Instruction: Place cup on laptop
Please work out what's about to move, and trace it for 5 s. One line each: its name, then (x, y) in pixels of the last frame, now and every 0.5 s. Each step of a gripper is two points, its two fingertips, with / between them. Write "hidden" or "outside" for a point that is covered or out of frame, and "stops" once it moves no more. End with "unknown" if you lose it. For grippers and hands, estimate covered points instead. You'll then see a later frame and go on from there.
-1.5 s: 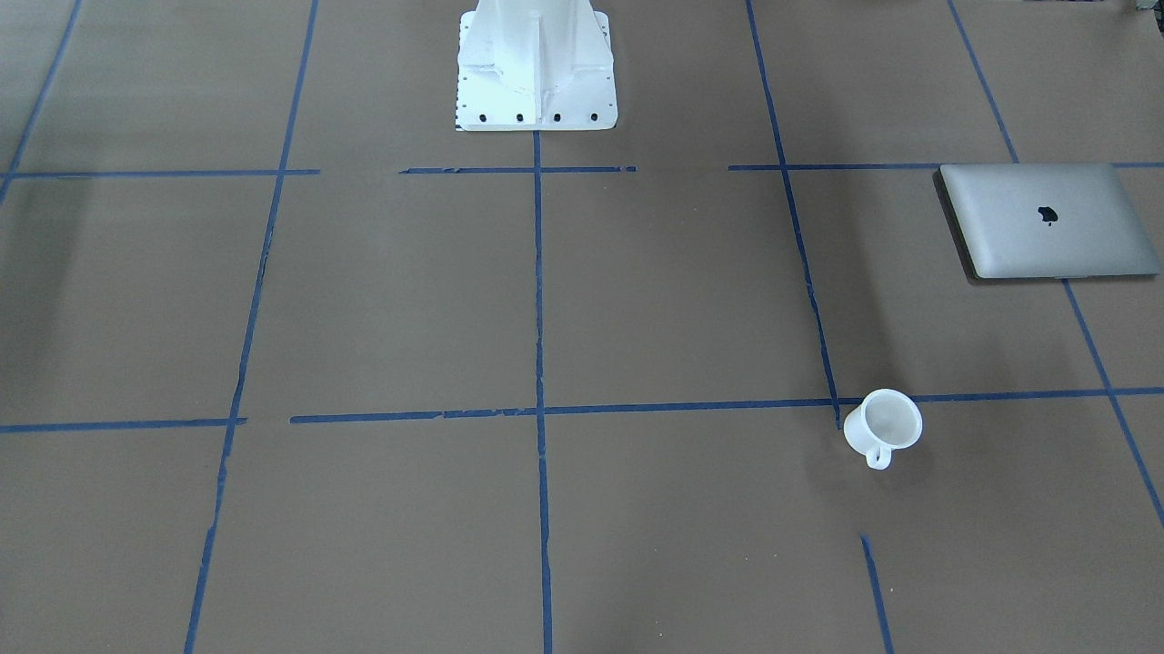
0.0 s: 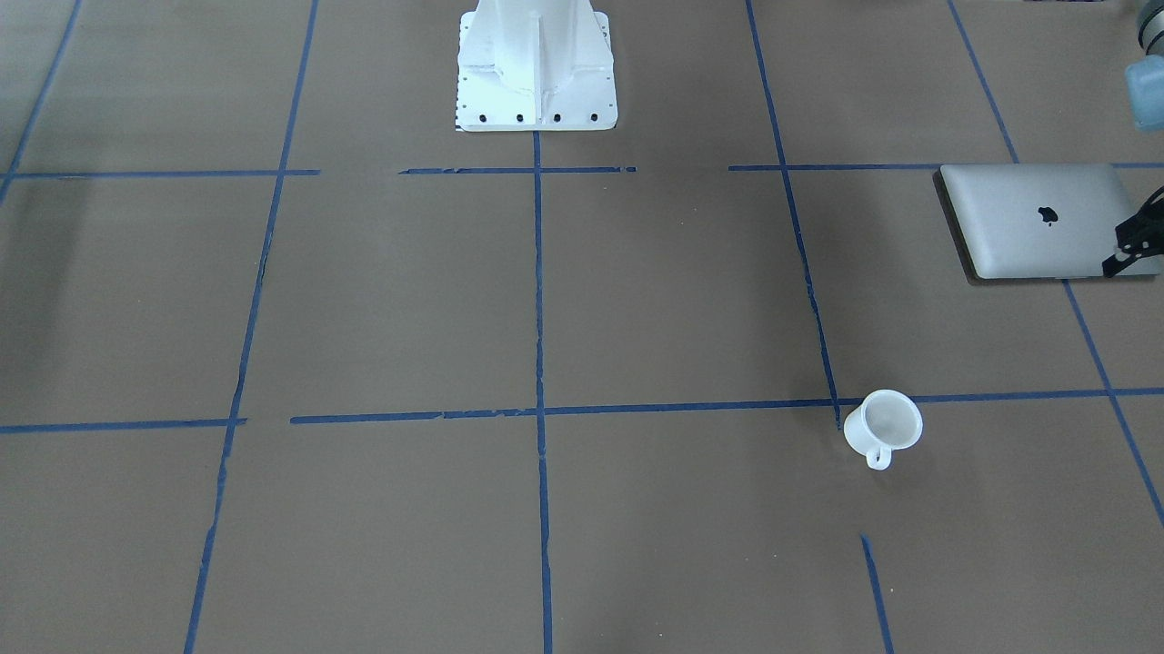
white cup: (882, 425) (882, 425) (882, 425) (884, 425) (890, 425) (919, 427) (986, 392) (1062, 276) (1100, 210) (1091, 203) (1082, 196)
black robot gripper: (1108, 271)/(1157, 269) (1007, 339)/(1058, 338) (907, 408)/(960, 408) (843, 455)/(891, 455) (863, 453)/(889, 453) (903, 457)/(916, 457) (974, 424)/(987, 424) (1054, 309)/(1066, 309) (1095, 242)/(1106, 242) (1089, 233)/(1100, 233) (1082, 225)/(1093, 225)

